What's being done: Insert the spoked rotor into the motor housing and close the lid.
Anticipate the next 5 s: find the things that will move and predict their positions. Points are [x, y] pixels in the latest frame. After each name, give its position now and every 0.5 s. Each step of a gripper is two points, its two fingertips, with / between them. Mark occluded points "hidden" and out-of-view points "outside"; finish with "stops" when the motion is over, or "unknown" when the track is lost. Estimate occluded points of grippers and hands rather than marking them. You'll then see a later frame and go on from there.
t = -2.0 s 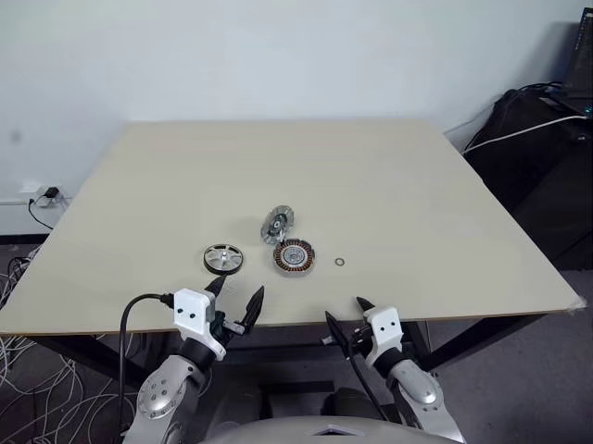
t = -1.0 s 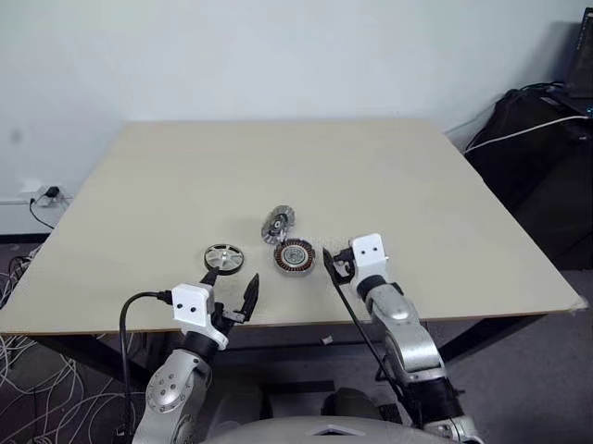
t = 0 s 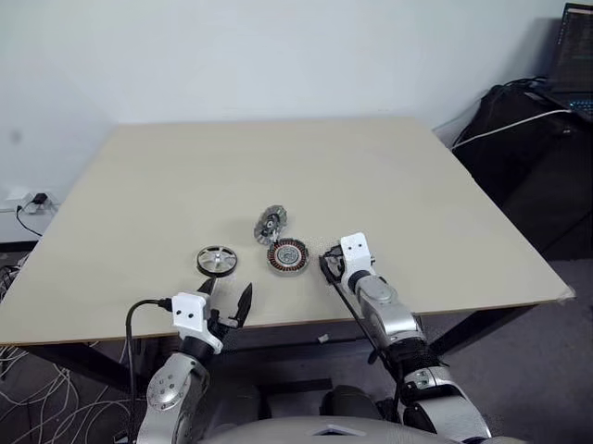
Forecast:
left gripper: [214, 277]/[251, 283] [221, 271]/[258, 277] [221, 275]/[259, 280] [225, 272]/[264, 278] [225, 273]/[261, 280] [217, 274]/[253, 280] [218, 274]/[254, 281] [224, 274]/[262, 280] [224, 273]/[262, 279] [216, 278]/[254, 280] [186, 293]/[219, 281]
right gripper: [324, 261]/[343, 256] [327, 261]/[337, 258] [328, 262]/[337, 259] [327, 263]/[335, 260] [326, 259]/[333, 256] [309, 246]/[316, 243] [293, 249]/[300, 246] [286, 253]/[294, 249] [282, 252]/[292, 248] [287, 241]/[298, 238] [297, 267]/[306, 264]

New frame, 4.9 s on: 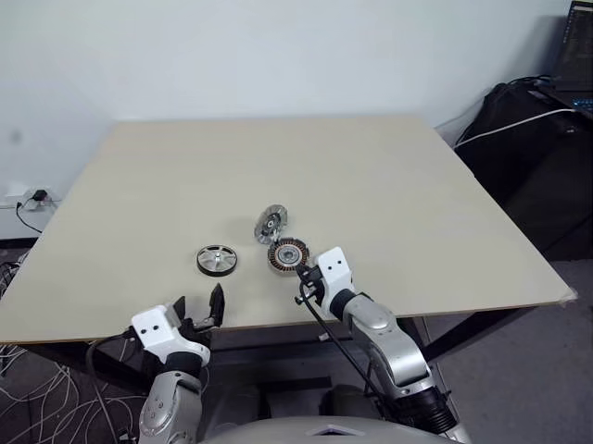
spoked rotor: [217, 261] [219, 260] [221, 259] [223, 255] [227, 242] [231, 228] [260, 233] [286, 247] [291, 249] stops
left gripper: [183, 296]/[219, 283] [196, 282]/[219, 271] [208, 268]/[219, 258] [219, 257]/[222, 247] [222, 247]/[225, 238] [225, 237]/[229, 228] [253, 243]/[257, 235] [278, 254]/[283, 247] [284, 256]/[288, 248] stops
right gripper: [296, 266]/[305, 264] [300, 268]/[308, 265] [304, 269]/[311, 267] [306, 270]/[313, 268] stops

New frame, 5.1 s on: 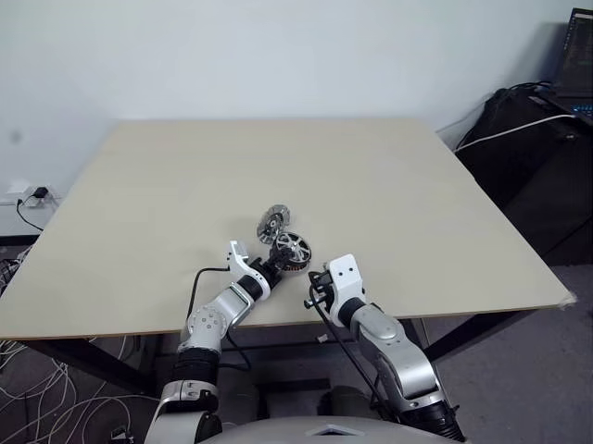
round gray motor lid: [273, 224] [273, 224] [273, 224] [273, 224] [271, 225] [271, 225] [272, 225] [273, 226] [273, 226] [273, 226] [292, 227]
left gripper: [285, 255]/[290, 247] [284, 253]/[292, 240] [270, 256]/[277, 247] [246, 249]/[261, 248] [265, 275]/[269, 275] [274, 281]/[277, 281] [276, 280]/[280, 281] [277, 282]/[280, 283] stops
right gripper: [309, 273]/[315, 271] [309, 273]/[315, 271] [309, 273]/[315, 271] [308, 252]/[313, 250] [284, 250]/[289, 246] [279, 254]/[284, 250] [287, 264]/[293, 257] [288, 270]/[296, 253] [290, 271]/[296, 249] [292, 271]/[296, 244] [297, 272]/[305, 246]

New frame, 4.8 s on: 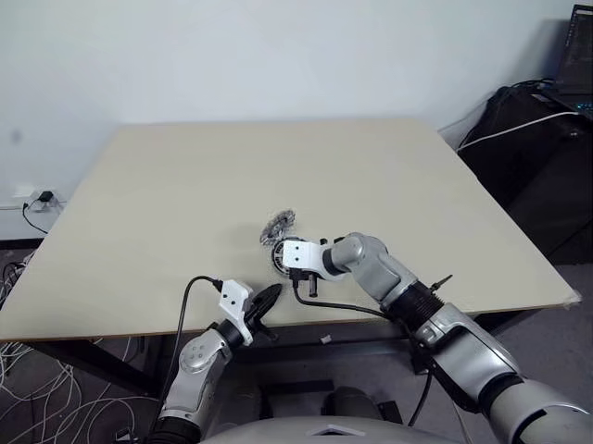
spoked rotor: [292, 254] [312, 258] [322, 260] hidden hidden [313, 270] [317, 270] [324, 270] stops
motor housing with copper coils: [292, 257] [312, 261] [322, 264] [317, 266] [312, 268] [312, 271] [317, 273] [324, 273] stops
round gray motor lid: [277, 228] [315, 226] [347, 236] [342, 237] [336, 238] [335, 240] [339, 241] [344, 242] [346, 242] stops
right gripper: [294, 272]/[297, 245] [302, 271]/[317, 247] [302, 268]/[312, 236] [290, 267]/[304, 234] [277, 266]/[295, 231] [279, 286]/[288, 252] [303, 296]/[306, 264] [336, 290]/[340, 260] [335, 287]/[340, 259] [333, 286]/[339, 257] [330, 286]/[336, 256]

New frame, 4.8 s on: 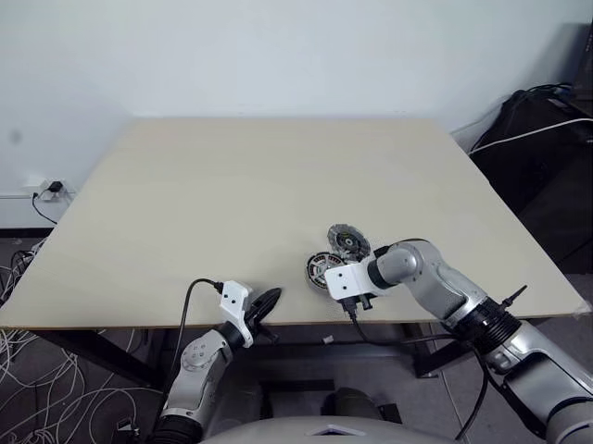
spoked rotor: [327, 269] [324, 268] [321, 268] [318, 270] hidden hidden hidden [307, 273] [308, 273] [305, 273] hidden
motor housing with copper coils: [327, 272] [323, 271] [320, 272] [316, 274] [310, 273] [307, 274] [307, 275] [307, 276] [307, 276] [304, 276] [301, 277]
round gray motor lid: [349, 243] [351, 245] [354, 251] [351, 258] [341, 255] [336, 255] [336, 255] [337, 255] [332, 257] [308, 265] [298, 272]
right gripper: [332, 286]/[338, 256] [328, 286]/[333, 255] [321, 287]/[328, 256] [309, 289]/[323, 258] [286, 298]/[294, 269] [300, 296]/[308, 267] [348, 283]/[361, 252] [364, 275]/[382, 246] [329, 276]/[350, 255] [305, 280]/[325, 259] [303, 278]/[320, 260]

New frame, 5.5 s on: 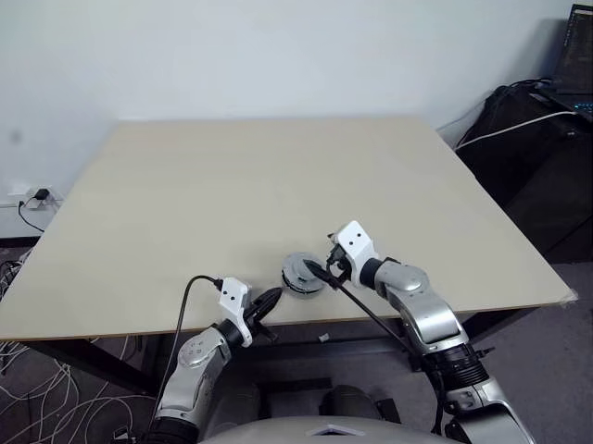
right gripper: [303, 260]/[328, 236] [298, 271]/[317, 246] [292, 281]/[308, 254] stops

